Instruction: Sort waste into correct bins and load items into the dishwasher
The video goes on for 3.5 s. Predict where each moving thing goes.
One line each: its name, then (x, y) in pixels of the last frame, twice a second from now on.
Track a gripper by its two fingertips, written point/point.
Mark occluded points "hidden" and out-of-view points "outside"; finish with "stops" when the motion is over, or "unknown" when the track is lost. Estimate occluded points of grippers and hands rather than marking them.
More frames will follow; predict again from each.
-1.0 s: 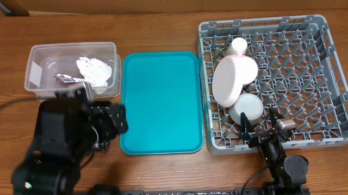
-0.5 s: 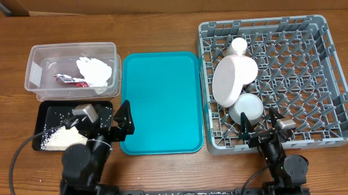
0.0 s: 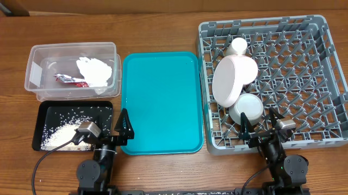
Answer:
robot's left gripper: (100, 112)/(124, 109) (99, 114)/(128, 115) stops
robot's right gripper: (243, 113)/(269, 108) (243, 113)/(269, 108) (243, 113)/(269, 108) (243, 113)/(270, 108) (256, 109)/(286, 109) stops

